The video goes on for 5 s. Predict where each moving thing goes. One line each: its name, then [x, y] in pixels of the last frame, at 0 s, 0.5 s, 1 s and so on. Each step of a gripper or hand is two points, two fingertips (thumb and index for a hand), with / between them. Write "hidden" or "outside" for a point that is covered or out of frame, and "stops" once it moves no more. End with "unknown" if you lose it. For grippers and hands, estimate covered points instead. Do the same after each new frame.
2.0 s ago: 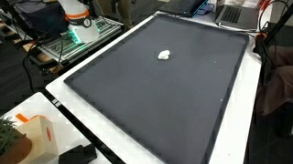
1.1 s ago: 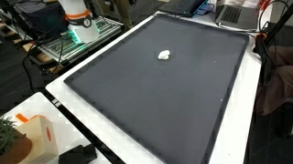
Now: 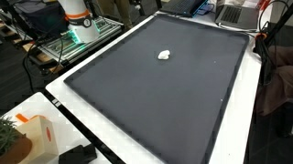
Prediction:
gripper: [144, 16]/[160, 9] [150, 22]/[167, 14] [149, 26]/[165, 19] [147, 32]/[162, 25] [147, 36]/[161, 29] [148, 36]/[162, 29] [148, 36]/[162, 29] [151, 36]/[164, 30] [158, 34]/[173, 31] [161, 40]/[174, 36] [160, 34]/[173, 31]

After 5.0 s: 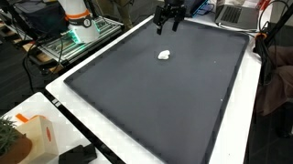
gripper: [160, 34]/[173, 31] [162, 33]/[176, 30] [162, 34]/[174, 28] [161, 36]/[172, 28] [167, 36]/[178, 28] [168, 39]/[178, 31] [168, 45]/[178, 37] [172, 45]/[182, 36] [176, 51]/[185, 42] [177, 58]/[186, 49] [173, 57]/[182, 49]

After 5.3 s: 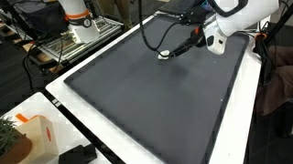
gripper: [170, 56]/[179, 48] [167, 56]/[176, 49] [166, 57]/[175, 50] [166, 57]/[175, 50] [168, 58]/[177, 51] [169, 54]/[179, 47] [167, 41]/[180, 33] [166, 32]/[180, 23] [167, 34]/[181, 25] [166, 49]/[180, 39] [151, 45]/[165, 35]

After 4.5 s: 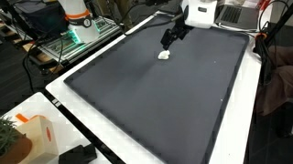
gripper: [165, 49]/[179, 40] [150, 44]/[164, 34] [150, 42]/[164, 32] [160, 43]/[172, 33] [159, 39]/[169, 28] [156, 34]/[165, 22] [154, 32]/[164, 20] [145, 26]/[156, 13] [141, 19]/[152, 5] [141, 7]/[154, 1] outside

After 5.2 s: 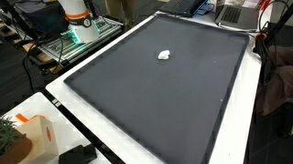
wooden dough roller: hidden hidden hidden hidden hidden [150, 11] [144, 14] [145, 13] [143, 8] [143, 4] [144, 3]
human hand: outside outside outside outside outside [148, 13]/[151, 8] [143, 10]/[146, 12] [142, 7]/[145, 11] [140, 4]/[144, 4] outside outside

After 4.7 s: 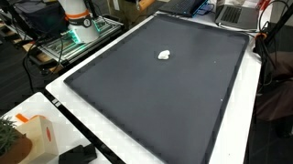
wooden dough roller: [144, 3] [144, 4] [145, 4] [145, 4] [146, 5] [146, 5] [146, 5] [149, 6] [151, 10] [152, 14] [153, 17]

